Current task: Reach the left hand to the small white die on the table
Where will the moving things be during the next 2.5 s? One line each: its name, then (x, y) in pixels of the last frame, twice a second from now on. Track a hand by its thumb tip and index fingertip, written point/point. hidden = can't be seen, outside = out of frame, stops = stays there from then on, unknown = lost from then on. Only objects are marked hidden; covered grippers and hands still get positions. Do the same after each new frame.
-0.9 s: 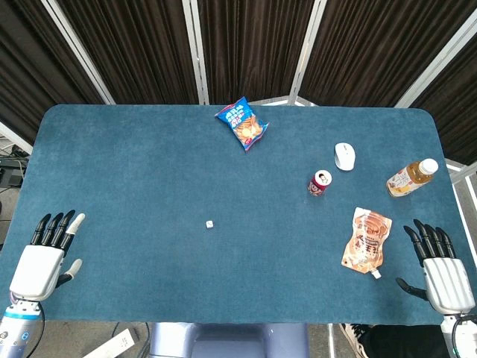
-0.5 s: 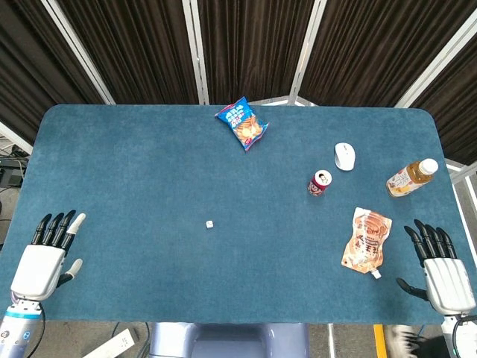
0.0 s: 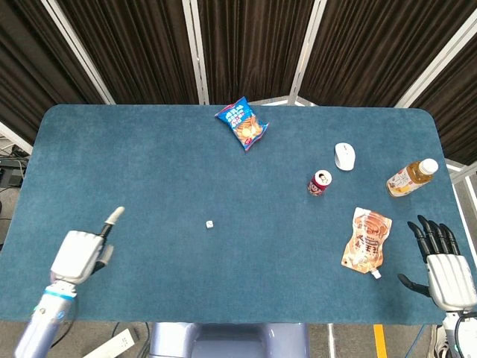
left robot hand: (111, 247)/(121, 208) (159, 245)/(172, 211) (194, 247)/(208, 217) (201, 250)/(215, 221) (198, 253)/(212, 223) (197, 261)/(212, 233)
right robot hand: (399, 276)/(408, 223) (405, 272)/(416, 219) (410, 270)/(425, 217) (412, 270)/(427, 217) (410, 270)/(425, 217) (409, 271)/(423, 218)

